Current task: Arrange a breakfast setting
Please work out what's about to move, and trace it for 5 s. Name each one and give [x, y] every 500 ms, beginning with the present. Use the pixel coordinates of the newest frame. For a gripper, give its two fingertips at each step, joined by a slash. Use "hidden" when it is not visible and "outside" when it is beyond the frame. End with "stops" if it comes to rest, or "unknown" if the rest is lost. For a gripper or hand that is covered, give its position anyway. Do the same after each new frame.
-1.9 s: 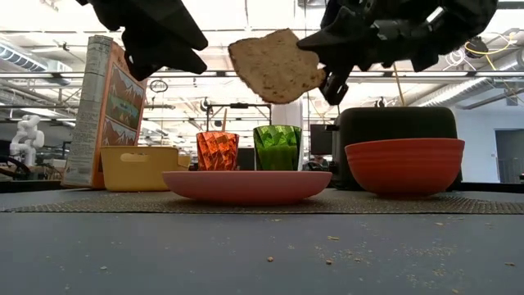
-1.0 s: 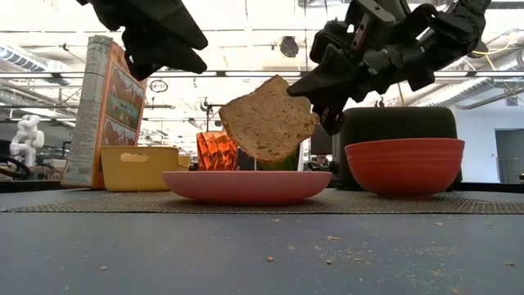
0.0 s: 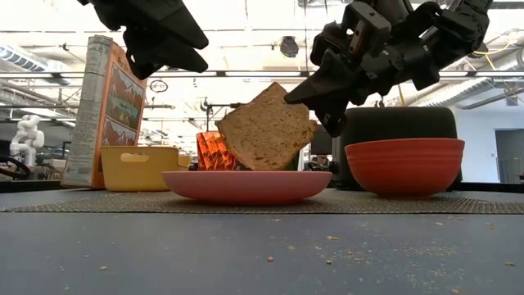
robot's left gripper: [206, 69]/[205, 48] [206, 69]/[205, 48] [207, 69]/[206, 48] [207, 69]/[207, 48] [207, 69]/[207, 48] [208, 69]/[208, 49] [253, 27]/[258, 8] outside outside outside [213, 49]/[229, 44]
robot's right gripper: [290, 99]/[290, 101] [293, 100]/[293, 102] [291, 103]/[290, 104] [293, 107]/[293, 108] [293, 104]/[292, 114] [289, 103]/[290, 121] [289, 32]/[285, 54] outside/[312, 10] outside/[318, 14] stops

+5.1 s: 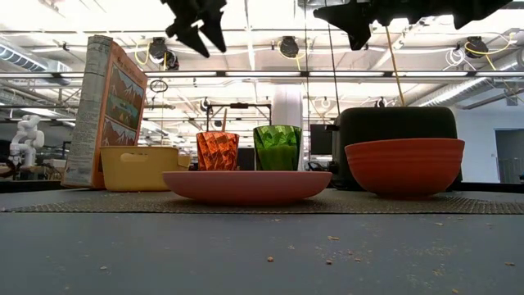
robot's left gripper: [209, 56]/[224, 51] [196, 92]/[211, 92] [181, 125]/[196, 129] [170, 134]/[186, 140] [152, 154]/[170, 162] [160, 156]/[179, 163] [161, 156]/[178, 163] [158, 151]/[177, 158] [156, 151]/[180, 157] [149, 166]/[174, 172] [149, 168]/[172, 173]

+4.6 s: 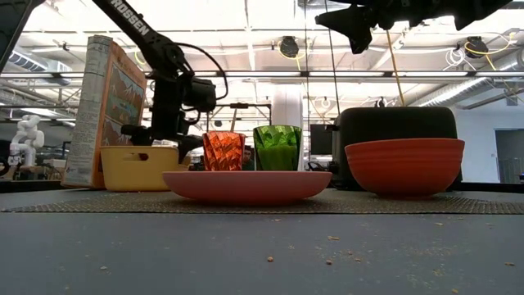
dark red fruit: hidden hidden hidden hidden [178, 90] [191, 64] [212, 29] [244, 3] [277, 0] [290, 0] [290, 2]
robot's left gripper: [148, 168]/[174, 174] [150, 169]/[170, 173] [152, 169]/[169, 173] [154, 144]/[172, 144] [166, 101]/[182, 90] [171, 80]/[186, 62] [197, 36]/[211, 7] [219, 24]/outside [257, 6]/outside [274, 11]/outside [275, 13]/outside
robot's right gripper: outside/[320, 20] outside/[320, 20] outside/[320, 20] outside/[320, 20] outside/[319, 19] [322, 6]/[316, 26] outside outside/[283, 0] outside outside outside

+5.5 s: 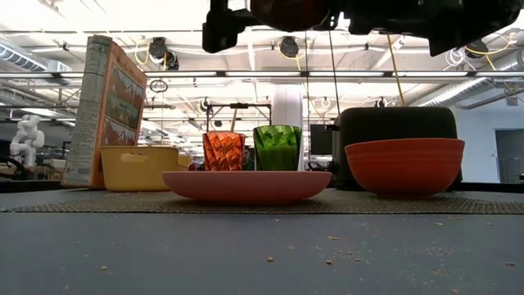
dark red fruit: [289, 6] [287, 0] [282, 0] hidden hidden hidden hidden hidden hidden [225, 0] [198, 49]
robot's left gripper: [279, 22]/outside [241, 28]/outside [235, 11]/outside outside outside outside outside outside outside outside [180, 40]/[192, 21]
robot's right gripper: outside outside outside outside outside outside outside outside outside outside/[297, 13] outside/[320, 4]

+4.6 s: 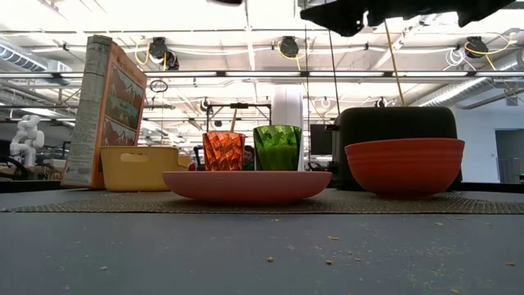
dark red fruit: [225, 0] [192, 61] [161, 121] [167, 150] [177, 168] [176, 168] [172, 169] [161, 174] stops
robot's left gripper: outside [184, 49]/[197, 30] [159, 113]/[177, 106] [171, 146]/[187, 143] [176, 155]/[192, 154] [176, 155]/[193, 154] [174, 155]/[195, 153] [177, 154]/[199, 153] [203, 123]/[223, 113] [247, 78]/[263, 57] [236, 80]/[255, 69]
robot's right gripper: outside/[304, 17] outside/[322, 1] outside/[323, 0] outside/[323, 2] outside/[324, 10] stops

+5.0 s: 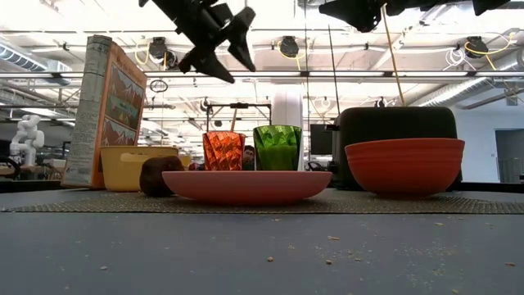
wooden spoon: [228, 146] [228, 146] [228, 146] [228, 146] [229, 145] [233, 138] [234, 104] [256, 69] [267, 35] [270, 7] hidden
robot's left gripper: [236, 80]/[255, 69] [223, 103]/[243, 96] [227, 128]/[248, 124] [233, 134]/[245, 132] [238, 133]/[241, 132] [240, 124]/[243, 123] [241, 83]/[243, 82] [263, 43]/[265, 41] [276, 19]/[277, 16] [281, 0]/outside outside
robot's right gripper: outside/[324, 10] outside/[324, 10] outside/[325, 13] outside/[325, 13] outside/[325, 13] outside/[325, 13] outside/[325, 13] outside/[325, 13] outside/[324, 6] outside outside

